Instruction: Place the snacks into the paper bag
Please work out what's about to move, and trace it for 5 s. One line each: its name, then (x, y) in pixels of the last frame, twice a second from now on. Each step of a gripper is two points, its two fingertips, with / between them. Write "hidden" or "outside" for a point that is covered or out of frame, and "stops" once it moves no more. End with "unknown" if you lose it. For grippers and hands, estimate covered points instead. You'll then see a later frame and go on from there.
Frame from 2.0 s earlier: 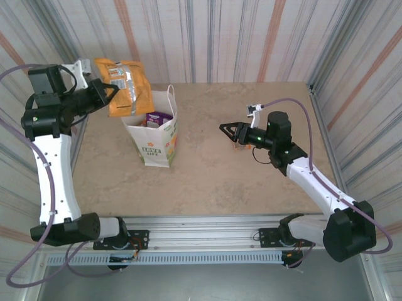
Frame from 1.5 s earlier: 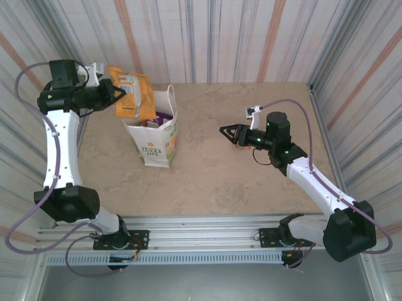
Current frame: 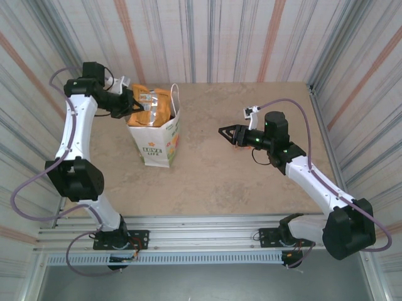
large orange snack pouch: (150, 108) (150, 109) (150, 110) (151, 112) (153, 114) (159, 116) (160, 116) (158, 116) (157, 116) (158, 116) (162, 116)
robot's left gripper: (143, 110)/(143, 110) (146, 111)/(146, 111) (140, 111)/(140, 111) (141, 114)/(142, 114) (145, 117)/(147, 116) (135, 105)/(142, 104) (151, 107)/(159, 106) (156, 115)/(163, 114) (157, 114)/(157, 114) (137, 115)/(139, 115) (139, 108)/(145, 108)

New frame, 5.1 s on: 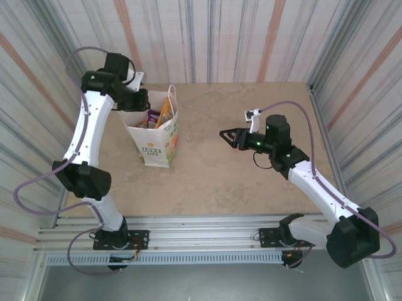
large orange snack pouch: (163, 117) (163, 116) (165, 114) (158, 115) (152, 118) (155, 118) stops
robot's left gripper: (145, 108)/(149, 107) (159, 110)/(166, 110) (166, 114)/(166, 114) (152, 106)/(152, 106) (142, 115)/(145, 115) (136, 115)/(147, 118) (129, 97)/(145, 99) (144, 104)/(158, 104) stops
robot's right gripper: (221, 134)/(228, 133) (221, 134)/(228, 134) (222, 135)/(229, 134) (222, 135)/(229, 135) (222, 135)/(229, 135) (223, 135)/(230, 135) (225, 136)/(233, 136) (230, 135)/(241, 136) (231, 142)/(248, 141) (233, 145)/(248, 143) (234, 145)/(243, 144)

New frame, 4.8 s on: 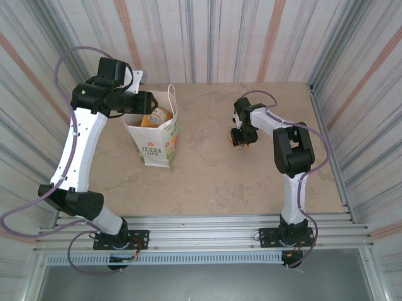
small orange snack packet: (240, 140) (235, 144) (228, 144) (220, 138) (215, 134) (211, 133) (207, 131) (205, 130) (194, 120) (177, 119) (160, 120)
robot's left gripper: (143, 105)/(156, 105) (145, 108)/(158, 107) (153, 120)/(165, 119) (171, 129)/(183, 128) (185, 131)/(196, 130) (193, 130)/(204, 130) (197, 131)/(208, 130) (201, 131)/(207, 130) (196, 123)/(197, 122) (141, 100)/(143, 99) (129, 100)/(133, 100)
robot's right gripper: (234, 145)/(245, 143) (233, 149)/(241, 148) (227, 151)/(235, 151) (217, 145)/(224, 144) (213, 139)/(219, 138) (207, 141)/(214, 139) (204, 140)/(210, 136) (203, 140)/(209, 136) (205, 136)/(217, 129) (207, 137)/(219, 130) (208, 138)/(219, 132)

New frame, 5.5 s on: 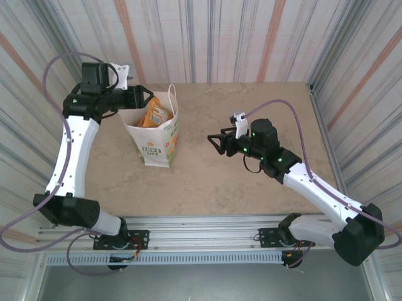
large orange snack pouch: (156, 116) (156, 116) (155, 115) (171, 115) (199, 118) (210, 119) (210, 119) (210, 118) (208, 117) (203, 118) (203, 119)
small orange snack packet: (142, 122) (142, 122) (141, 121) (158, 121) (185, 122) (195, 122) (195, 122) (194, 122) (192, 122) (188, 124) (187, 124)
white printed paper bag: (152, 128) (152, 128) (151, 127) (169, 127) (194, 129) (202, 129) (202, 129) (202, 129) (200, 129) (197, 129) (196, 129)
robot's left gripper: (138, 96)/(152, 95) (162, 93)/(171, 92) (177, 93)/(177, 93) (200, 92)/(200, 92) (233, 95)/(240, 97) (189, 78)/(201, 80) (160, 97)/(174, 95) (163, 100)/(173, 99) (169, 96)/(169, 96) (162, 109)/(165, 108) (132, 113)/(151, 112)
robot's right gripper: (209, 138)/(221, 132) (210, 137)/(222, 132) (212, 138)/(224, 132) (223, 138)/(236, 134) (241, 132)/(253, 131) (233, 106)/(242, 109) (227, 98)/(232, 103) (226, 95)/(230, 99) (227, 92)/(227, 92) (227, 94)/(229, 95) (252, 105)/(259, 107)

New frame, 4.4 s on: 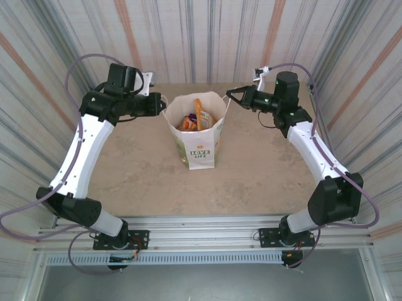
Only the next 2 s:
robot's left gripper: (164, 106)/(164, 106) (143, 108)/(159, 108) (121, 136)/(145, 136) (119, 148)/(141, 147) (121, 145)/(142, 145)
robot's right gripper: (227, 93)/(227, 93) (243, 98)/(250, 101) (265, 133)/(283, 139) (270, 144)/(289, 149) (269, 142)/(288, 145)

